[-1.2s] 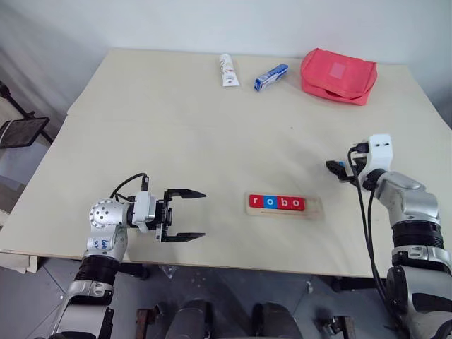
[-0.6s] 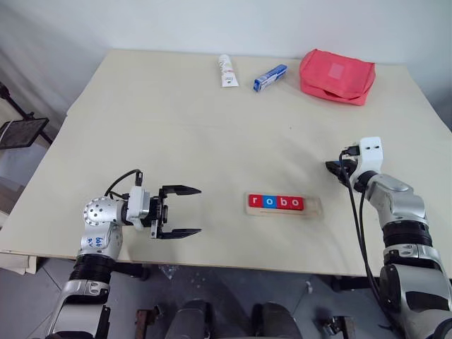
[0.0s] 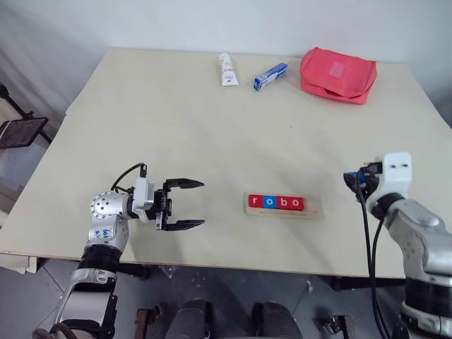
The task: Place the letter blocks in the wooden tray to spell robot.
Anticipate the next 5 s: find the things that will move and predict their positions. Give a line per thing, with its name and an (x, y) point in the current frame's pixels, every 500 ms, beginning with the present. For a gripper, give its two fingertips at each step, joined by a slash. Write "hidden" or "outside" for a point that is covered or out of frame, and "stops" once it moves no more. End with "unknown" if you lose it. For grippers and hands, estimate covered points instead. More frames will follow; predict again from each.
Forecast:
blue letter t block: (357, 178) (356, 214) (351, 218) (350, 218) (350, 218) (347, 212) (339, 197) (316, 201) (313, 203) (313, 204) (315, 206)
left gripper: (205, 184)/(206, 221) (208, 183)/(209, 220) (209, 183)/(209, 220) (209, 186)/(209, 222) (204, 190)/(204, 227) (201, 192)/(201, 230) (198, 190)/(198, 228) (199, 190)/(198, 227) (200, 192)/(199, 229) (199, 185)/(202, 221) (194, 170)/(202, 203)
right gripper: (344, 174)/(361, 171) (342, 207)/(363, 205) (334, 212)/(363, 207) (335, 223)/(359, 205) (345, 232)/(357, 207) (342, 225)/(349, 201) (334, 205)/(339, 188) (311, 208)/(314, 192) (309, 210)/(309, 194) (316, 215)/(317, 192) (335, 227)/(338, 195)

